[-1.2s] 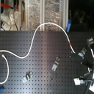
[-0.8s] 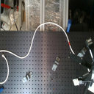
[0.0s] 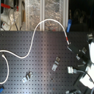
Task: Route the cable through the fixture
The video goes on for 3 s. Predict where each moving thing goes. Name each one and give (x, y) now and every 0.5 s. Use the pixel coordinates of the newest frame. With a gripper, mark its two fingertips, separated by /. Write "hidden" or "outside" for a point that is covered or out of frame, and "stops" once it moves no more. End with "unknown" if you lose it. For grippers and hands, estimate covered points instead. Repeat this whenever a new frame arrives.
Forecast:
white cable with red band: (35, 43) (36, 41) (35, 39) (35, 39) (35, 39) stops
robot's right gripper: (82, 35)/(83, 34) (81, 32)/(82, 31) (81, 27)/(82, 26) (80, 26)/(81, 26) (79, 24)/(79, 24) (77, 22)/(78, 22) (76, 21)/(77, 21)

